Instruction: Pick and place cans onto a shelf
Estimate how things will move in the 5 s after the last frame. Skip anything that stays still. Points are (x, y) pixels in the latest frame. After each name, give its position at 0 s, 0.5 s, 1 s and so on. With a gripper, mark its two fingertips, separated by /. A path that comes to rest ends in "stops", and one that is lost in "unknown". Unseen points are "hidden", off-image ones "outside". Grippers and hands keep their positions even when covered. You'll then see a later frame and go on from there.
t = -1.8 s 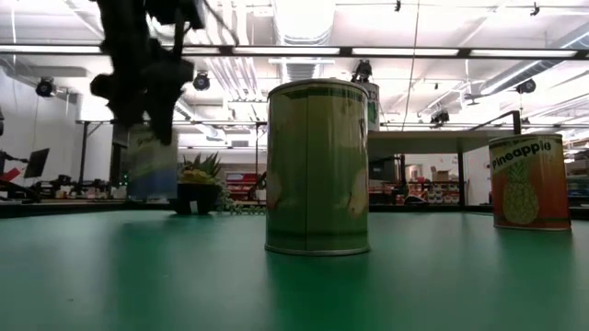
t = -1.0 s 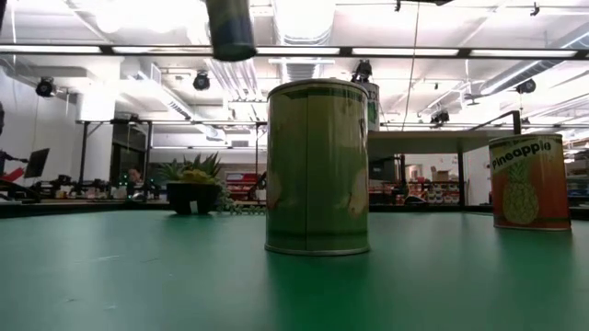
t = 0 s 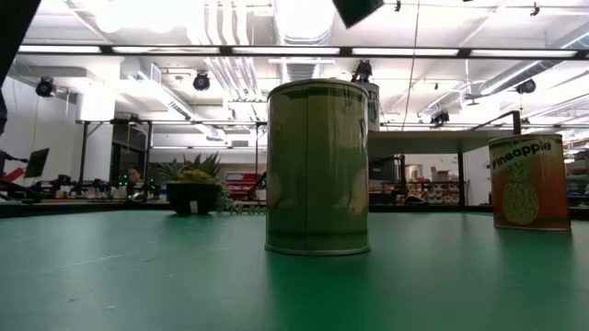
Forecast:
blue and yellow can: (351, 0) (384, 18) (403, 40) (416, 74) (411, 83) (412, 101) (415, 103) stops
robot's left gripper: outside (368, 2)/outside (384, 27)/(401, 23) (397, 57)/(416, 57) (394, 66)/(413, 65) (398, 72)/(418, 71) (396, 62)/(418, 60) (408, 3)/outside outside outside outside
robot's right gripper: outside outside outside outside outside outside outside outside outside outside/(422, 11) (399, 18)/(416, 30)

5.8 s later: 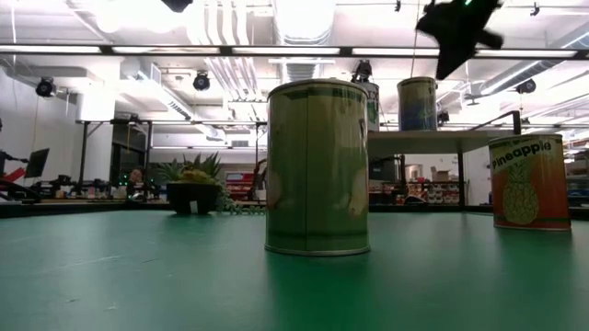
blue and yellow can: (417, 104) (416, 104) (414, 104) (411, 104) stops
robot's right gripper: (437, 82)/(437, 82) (425, 84)/(425, 84) (422, 81)/(422, 81) (409, 87)/(409, 87) (409, 85)/(409, 85) (412, 81)/(412, 81) (404, 88)/(404, 88) stops

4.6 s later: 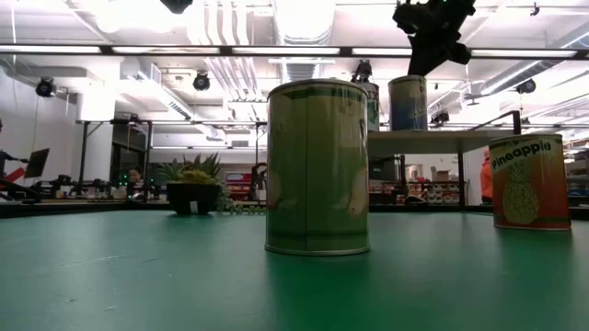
orange pineapple can: (529, 182) (529, 182) (529, 182) (529, 182) (529, 182) (529, 182) (530, 182) (514, 166) (431, 86) (372, 32) (372, 47)
robot's right gripper: (408, 88)/(408, 88) (407, 86)/(407, 86) (400, 63)/(400, 63) (437, 33)/(437, 33) (551, 123)/(551, 123) (531, 128)/(555, 137) (517, 148)/(546, 158) (513, 168)/(536, 170) (446, 61)/(465, 90) (352, 0)/(367, 19) (370, 46)/(388, 51)

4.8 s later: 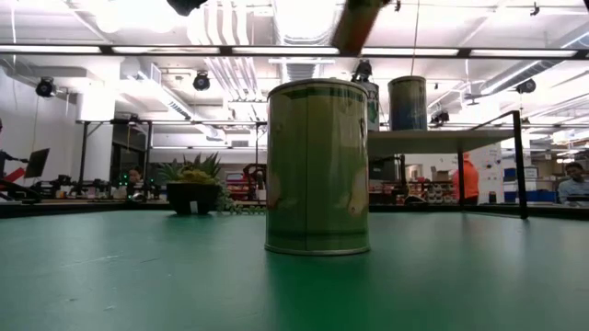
orange pineapple can: (358, 21) (394, 86) (391, 100) (389, 108) (388, 111) stops
robot's right gripper: (353, 13)/(369, 21) (384, 75)/(402, 82) (377, 94)/(396, 102) (382, 106)/(399, 110) (388, 108)/(400, 110) (389, 112)/(399, 114) (388, 113)/(400, 115) (388, 112)/(400, 114) (378, 92)/(391, 96) (372, 40)/(381, 53) (409, 50)/(411, 51)

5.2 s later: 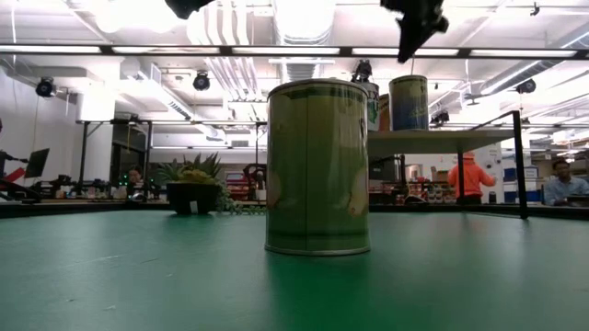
robot's right gripper: (400, 65)/(401, 65) (393, 93)/(393, 93) (390, 101)/(390, 101) (389, 102)/(389, 102) (392, 99)/(392, 99) (395, 86)/(395, 86) (424, 101)/(424, 101) (416, 106)/(416, 106) (414, 80)/(414, 80) (415, 3)/(415, 3) outside

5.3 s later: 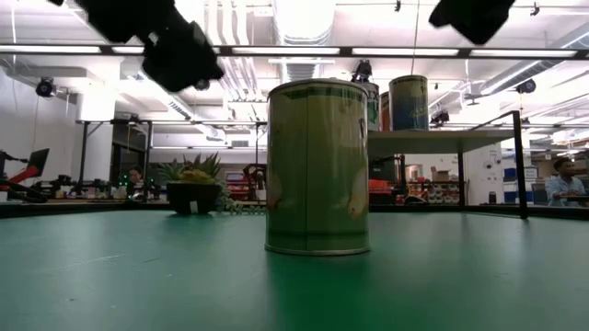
green pears can: (318, 168) (319, 168) (321, 168) (322, 168) (322, 169) (328, 171) (330, 172) (354, 156) (404, 121) (454, 86) (480, 67)
robot's left gripper: (215, 69)/(181, 26) (225, 121)/(219, 114) (266, 124)/(266, 123) (270, 135)/(270, 135) (243, 147)/(243, 147) (274, 125)/(274, 125) (275, 135)/(275, 135) (275, 137)/(275, 137) (276, 135)/(276, 135) (281, 79)/(281, 79) outside
robot's right gripper: (426, 23)/(426, 24) (401, 117)/(401, 117) (345, 159)/(345, 159) (361, 162)/(361, 162) (380, 141)/(380, 141) (379, 134)/(377, 141) (344, 139)/(350, 156) (310, 148)/(322, 159) (379, 83)/(372, 107) (469, 47)/(472, 61) (472, 66)/(483, 72)

